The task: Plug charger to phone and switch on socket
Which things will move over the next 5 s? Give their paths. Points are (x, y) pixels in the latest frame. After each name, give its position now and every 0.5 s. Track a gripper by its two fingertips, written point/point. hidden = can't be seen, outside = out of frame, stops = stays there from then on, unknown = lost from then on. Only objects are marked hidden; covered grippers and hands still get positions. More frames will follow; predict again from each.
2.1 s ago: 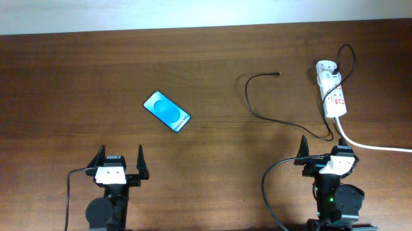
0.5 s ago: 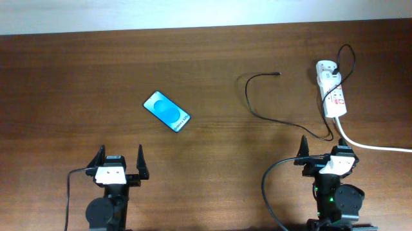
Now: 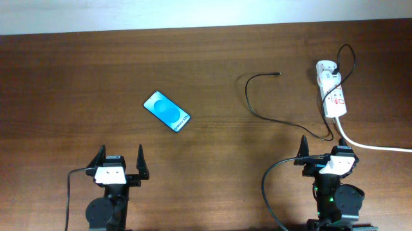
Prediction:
robot's left gripper: (105, 147)/(139, 146) (105, 148)/(139, 146) (102, 141)/(136, 138) (125, 110)/(156, 113) (132, 92)/(162, 86) (152, 101)/(176, 83) (149, 96)/(172, 74) (153, 102)/(176, 83) (154, 107)/(174, 87) (157, 120)/(177, 103) (159, 121)/(178, 103)

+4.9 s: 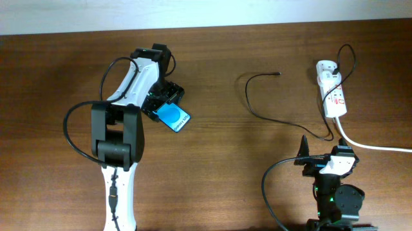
blue-screen smartphone: (167, 111) (167, 111) (167, 111) (167, 111) (167, 113) (168, 116) (167, 116) (169, 114) (189, 109) (199, 98) (203, 86)
robot's left gripper: (158, 121)/(177, 103) (160, 122)/(178, 104) (162, 121)/(176, 106) (162, 121)/(176, 106) (162, 121)/(177, 107) (162, 124)/(179, 112) (159, 124)/(179, 115) (158, 120)/(178, 111) (185, 117)/(204, 103) (209, 104)/(221, 83) (198, 94)/(207, 73)

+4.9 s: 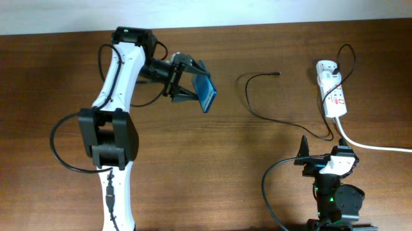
robot's right gripper: (305, 136)/(340, 139) (305, 136)/(340, 139) (305, 136)/(340, 139) (305, 136)/(340, 139) (305, 136)/(340, 138) (284, 140)/(310, 133) (288, 122)/(313, 124) (225, 99)/(247, 93) (199, 97)/(229, 93) (192, 89)/(215, 88) (197, 90)/(210, 90)

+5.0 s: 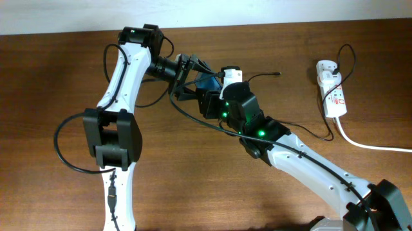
blue-screen smartphone: (209, 86) (209, 86) (229, 81) (257, 101) (272, 109) (265, 110) (229, 108) (203, 106) (206, 101) (207, 103) (193, 105)
robot's left gripper: (205, 95)/(215, 74) (204, 94)/(214, 72) (168, 68)/(180, 43) (64, 90)/(108, 84) (122, 124)/(134, 101) (187, 118)/(184, 99) (202, 105)/(200, 92) (203, 101)/(202, 95) (207, 103)/(206, 98) (207, 101)/(207, 99) (193, 107)/(193, 106)
robot's right gripper: (197, 90)/(210, 90) (208, 89)/(209, 89) (230, 87)/(231, 87) (260, 108)/(260, 108) (267, 119)/(267, 119) (244, 104)/(244, 104) (215, 101)/(215, 101) (204, 109)/(204, 110) (210, 103)/(210, 104) (209, 104)/(210, 104) (199, 103)/(211, 116)

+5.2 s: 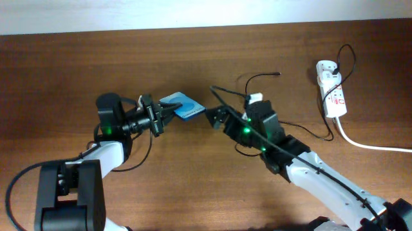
blue-screen smartphone: (183, 106) (186, 107) (186, 107) (186, 107) (187, 107) (187, 107) (187, 107) (187, 107) (187, 107) (190, 97) (207, 81)
black charger cable: (305, 101) (305, 101) (305, 101) (306, 108) (307, 115) (306, 117) (304, 118) (304, 118) (305, 118) (307, 117) (296, 119)
robot's left gripper: (182, 107)/(181, 106) (185, 107)/(184, 107) (185, 107)/(184, 106) (185, 108)/(185, 107) (185, 108)/(185, 107) (185, 108)/(185, 107) (185, 108)/(185, 107) (185, 108)/(185, 107) (185, 109)/(185, 108) (185, 97)/(185, 96) (205, 83)/(205, 83)
robot's right gripper: (207, 111)/(226, 124) (243, 96)/(260, 113) (263, 60)/(285, 78) (260, 73)/(266, 78) (266, 119)/(271, 120) (262, 115)/(274, 118) (250, 119)/(264, 124) (249, 120)/(257, 123) (253, 120)/(253, 120) (258, 128)/(259, 128) (233, 140)/(233, 140)

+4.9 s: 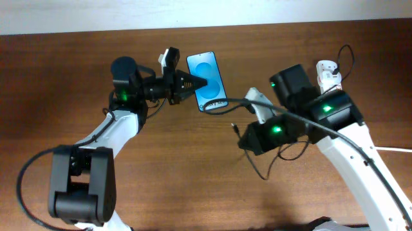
blue-screen smartphone: (207, 81) (207, 81) (207, 81) (207, 81) (207, 81) (206, 81) (206, 81) (206, 82) (161, 80) (133, 81) (133, 81)
black charger cable: (297, 120) (288, 116) (288, 116) (288, 115) (288, 115) stops
robot's left gripper: (205, 83)/(205, 83) (205, 83)/(205, 83) (205, 83)/(205, 83) (205, 83)/(205, 83) (205, 83)/(205, 83) (205, 83)/(205, 82) (205, 81)/(205, 81) (209, 88)/(209, 88) (142, 71)/(142, 70) (133, 84)/(133, 84) (133, 84)/(133, 84)
robot's right gripper: (240, 144)/(240, 144) (219, 132)/(219, 132) (218, 132)/(219, 132) (218, 131)/(218, 131) (217, 131)/(217, 131) (215, 130)/(216, 130) (213, 127)/(213, 127) (212, 124)/(230, 122) (199, 127)/(225, 120) (183, 136)/(198, 130) (194, 137)/(204, 133)

